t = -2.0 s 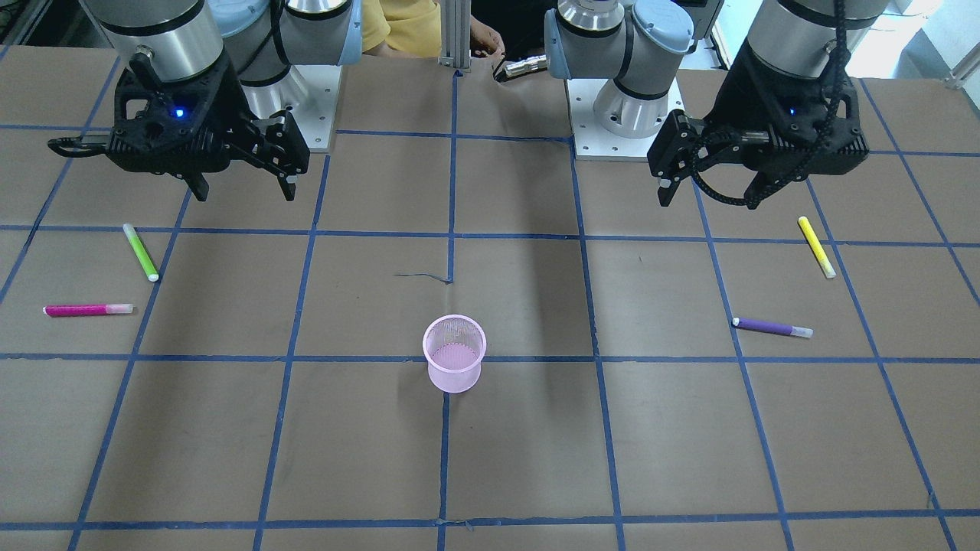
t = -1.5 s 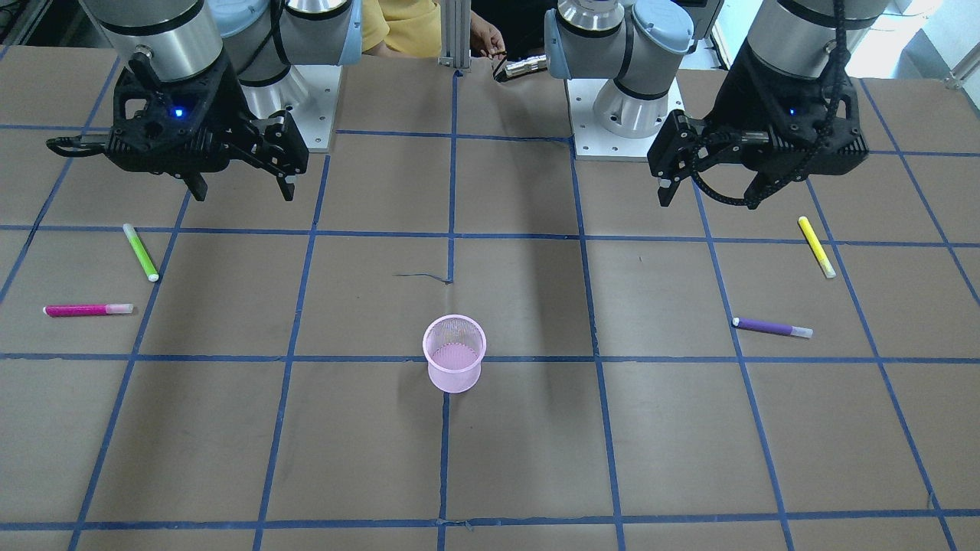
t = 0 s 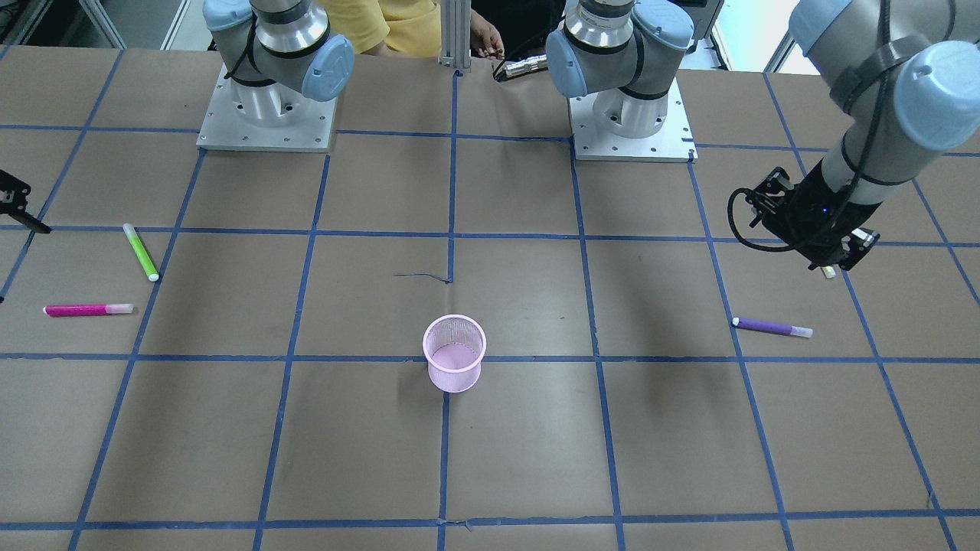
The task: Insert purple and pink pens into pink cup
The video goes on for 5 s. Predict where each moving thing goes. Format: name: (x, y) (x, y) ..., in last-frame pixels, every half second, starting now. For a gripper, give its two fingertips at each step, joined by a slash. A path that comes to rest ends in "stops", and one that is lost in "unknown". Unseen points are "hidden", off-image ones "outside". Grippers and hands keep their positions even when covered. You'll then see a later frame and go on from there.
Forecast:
pink pen: (89, 309) (89, 309) (89, 309) (89, 309) (89, 309) (89, 303) (89, 295) (85, 293) (77, 288) (69, 283) (83, 272)
robot's left gripper: (810, 263)/(756, 225) (798, 299)/(758, 256) (783, 327)/(752, 281) (762, 333)/(738, 287) (766, 338)/(744, 292) (760, 342)/(741, 297) (756, 345)/(739, 303) (747, 336)/(741, 319) (749, 333)/(745, 325) (752, 335)/(749, 327) (758, 338)/(754, 330)
robot's right gripper: (46, 234)/outside (43, 282)/(18, 341) (56, 283)/(42, 336) (82, 281)/(75, 328) (86, 291)/(79, 325) (82, 298)/(77, 323) (81, 305)/(79, 315) (79, 307)/(78, 312) (76, 306)/(75, 308) (68, 306)/(68, 306) (53, 303)/(53, 303)

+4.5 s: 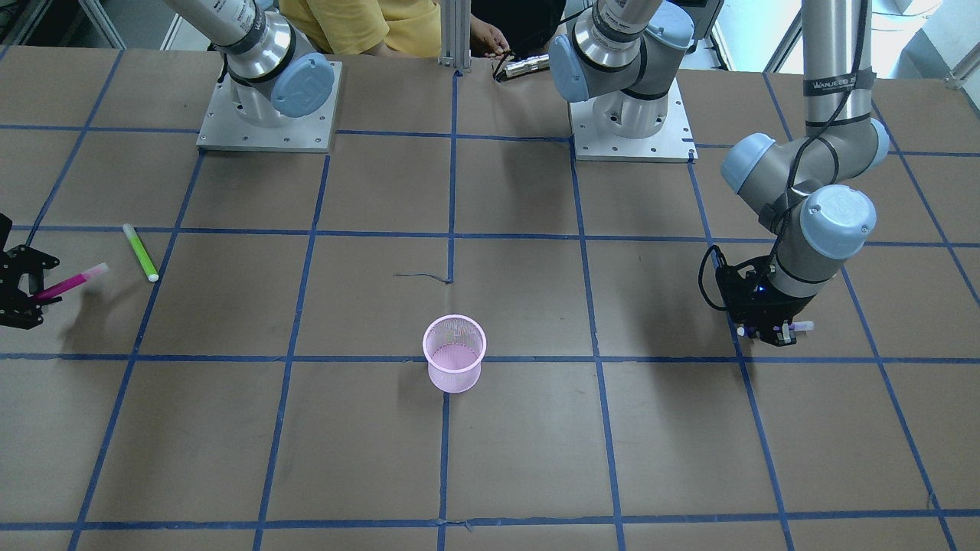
pink pen: (69, 283) (83, 272) (98, 261) (134, 258) (227, 278) (320, 298) (393, 314) (412, 319) (429, 325) (433, 326) (427, 351)
robot's right gripper: (68, 306)/(68, 306) (53, 303)/(53, 303) (59, 295)/(59, 295) (119, 274)/(119, 274) (214, 278)/(214, 278) (304, 321)/(304, 321) (380, 330)/(380, 330) (395, 336)/(395, 336) (405, 336)/(405, 336) stops

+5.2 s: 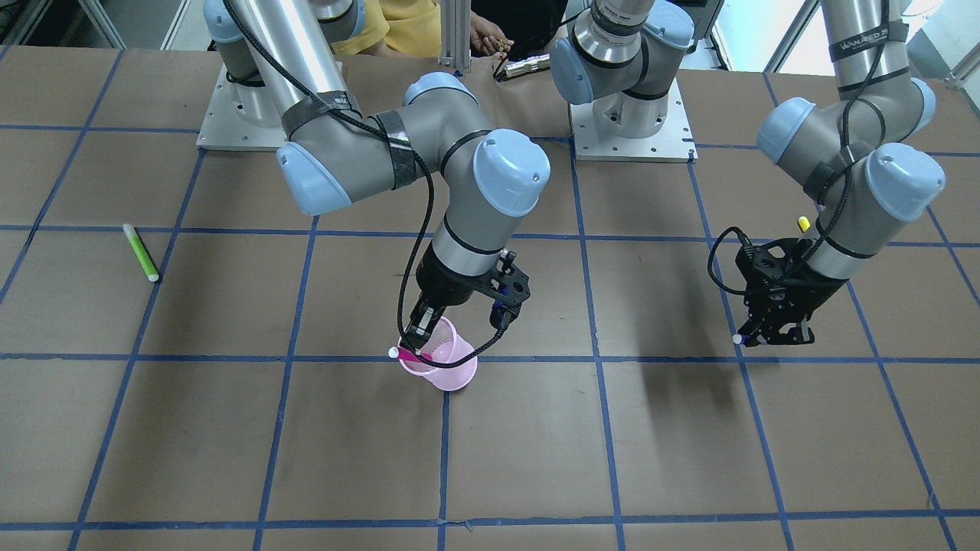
pink pen: (424, 360) (450, 357) stops
purple pen: (769, 334) (771, 333) (710, 330) (612, 328) (533, 327) (477, 329) (455, 337) (449, 342) stops
robot's left gripper: (747, 344)/(742, 336) (751, 344)/(746, 336) (718, 343)/(711, 334) (605, 332)/(598, 322) (508, 326)/(501, 315) (458, 331)/(452, 320) (442, 342)/(436, 332) (434, 350)/(429, 340) (438, 359)/(426, 335) (480, 378)/(444, 323) (592, 376)/(541, 329)
robot's right gripper: (415, 328)/(407, 345) (425, 310)/(403, 354) (381, 280)/(344, 324) (298, 198)/(229, 234) (304, 162)/(221, 175) (315, 159)/(234, 157) (315, 151)/(235, 147) stops

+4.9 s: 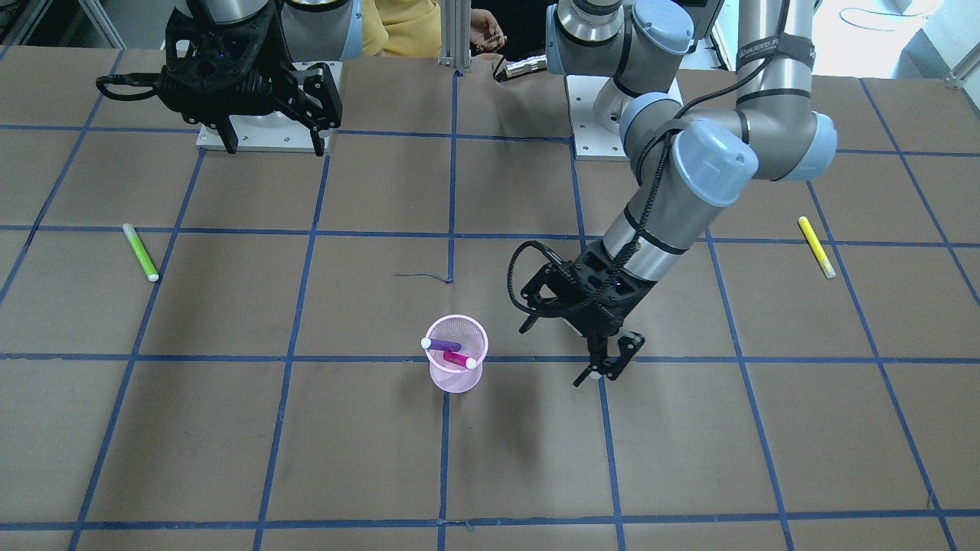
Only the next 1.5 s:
robot's left gripper: (568, 381)/(520, 332) (677, 310)/(612, 277) (690, 216)/(614, 203) (717, 183)/(641, 175)
robot's right gripper: (318, 152)/(239, 150) (318, 153)/(239, 150) (315, 154)/(235, 152) (298, 158)/(219, 154)

